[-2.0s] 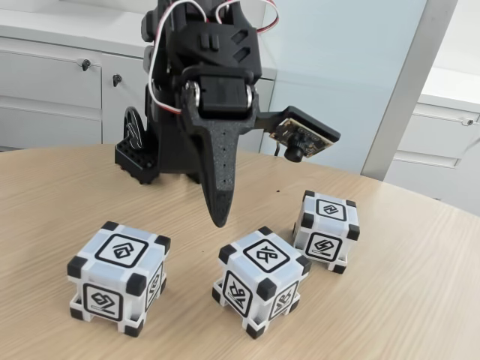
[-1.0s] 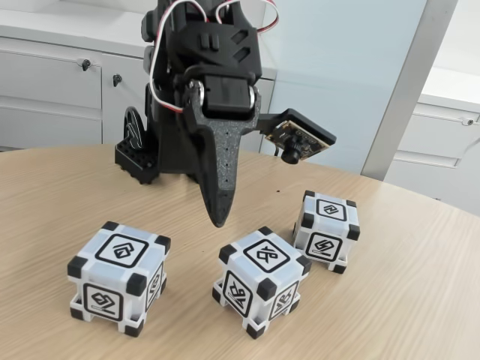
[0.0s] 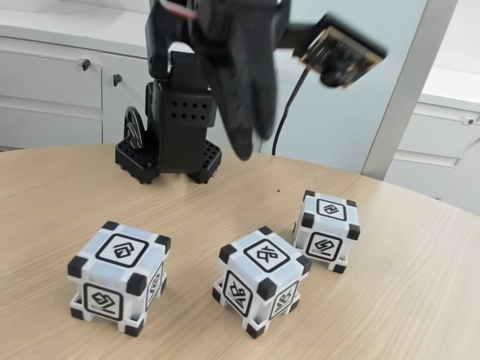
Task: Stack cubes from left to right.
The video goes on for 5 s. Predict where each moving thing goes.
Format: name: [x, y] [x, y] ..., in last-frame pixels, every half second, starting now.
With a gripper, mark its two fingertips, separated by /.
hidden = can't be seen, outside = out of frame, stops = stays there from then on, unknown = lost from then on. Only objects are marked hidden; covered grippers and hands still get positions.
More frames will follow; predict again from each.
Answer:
white cube with interlocking loops symbol: [326, 230] [326, 230] [326, 230] [326, 230] [326, 230] [326, 230] [325, 230] [322, 230] [319, 230] stops
black robot gripper: [245, 158]/[265, 138] [317, 168]/[422, 141] [311, 163]/[427, 146] [291, 160]/[419, 139] [274, 182]/[395, 195] [263, 198]/[370, 221] [273, 199]/[373, 216] [274, 210]/[367, 233] [275, 221]/[361, 249] [284, 221]/[348, 249] [288, 220]/[347, 248]

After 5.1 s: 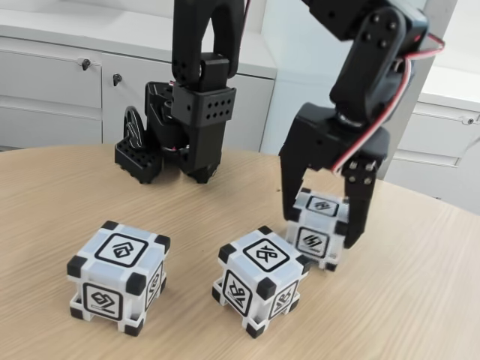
white cube with interlocking loops symbol: [317, 228] [315, 175] [203, 174] [142, 184] [109, 204] [123, 208] [129, 209] [128, 209] [128, 209] [125, 217] [125, 217]
black robot gripper: [288, 220]/[347, 247] [276, 160]/[355, 185] [182, 166]/[225, 192] [134, 181]/[147, 208] [111, 202]/[103, 234] [118, 205]/[125, 235] [121, 205]/[131, 238] [121, 205]/[130, 239] [121, 205]/[129, 239] [121, 205]/[136, 245] [136, 160]/[158, 179]

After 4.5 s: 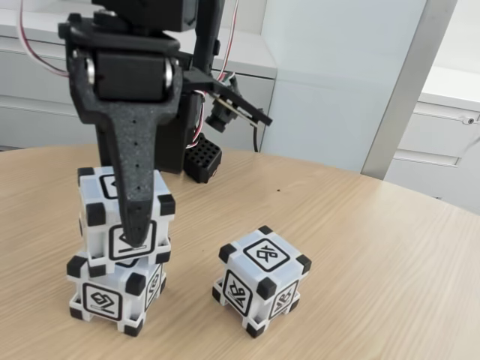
black robot gripper: [121, 205]/[136, 245] [136, 160]/[158, 179] [150, 115]/[180, 112] [240, 126]/[347, 107] [265, 155]/[386, 138] [238, 218]/[325, 261] [241, 239]/[333, 283] [240, 239]/[331, 285] [237, 233]/[321, 281] [229, 228]/[306, 280] [224, 242]/[293, 296]

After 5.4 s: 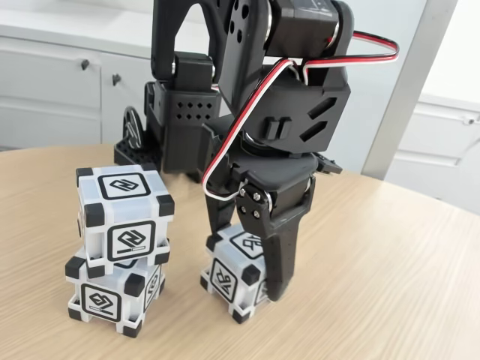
white cube with crossed symbol: [245, 269] [244, 265] [266, 226] [271, 90] [266, 39] [167, 82] [128, 102] [136, 140] [136, 140] [136, 142] [140, 139]
black robot gripper: [222, 254]/[275, 300] [223, 252]/[271, 294] [235, 209]/[296, 247] [251, 80]/[299, 85] [250, 31]/[295, 25] [167, 85]/[171, 97] [133, 106]/[126, 122] [137, 140]/[134, 160] [137, 140]/[134, 160] [137, 142]/[134, 161] [140, 136]/[137, 157]

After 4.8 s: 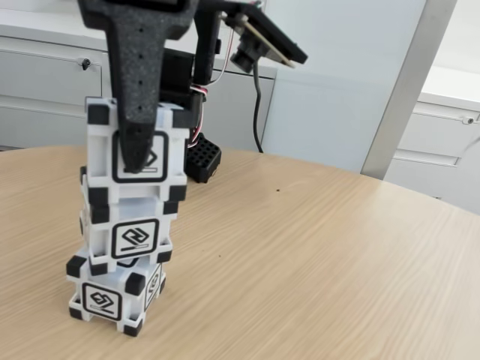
white cube with interlocking loops symbol: [128, 216] [137, 207] stops
white cube with crossed symbol: [137, 151] [144, 122] [150, 66] [155, 99] [154, 112] [137, 109] [141, 110] [155, 113] [154, 113] [140, 111] [130, 129]
black robot gripper: [137, 147]/[134, 171] [143, 119]/[140, 135] [151, 69]/[148, 77] [156, 100]/[153, 112] [155, 112]/[150, 126] [140, 110]/[131, 125] [144, 111]/[135, 125] [156, 113]/[151, 128] [156, 113]/[150, 128] [143, 111]/[134, 126] [138, 111]/[128, 124]

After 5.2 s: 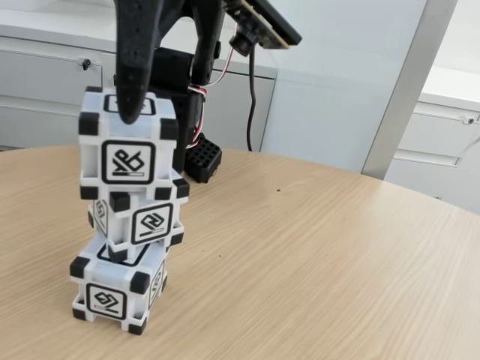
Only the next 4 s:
black robot gripper: [138, 111]/[129, 123] [138, 106]/[127, 113] outside outside outside outside [286, 185]/[293, 183] [280, 196]/[287, 194] [273, 209]/[279, 208]

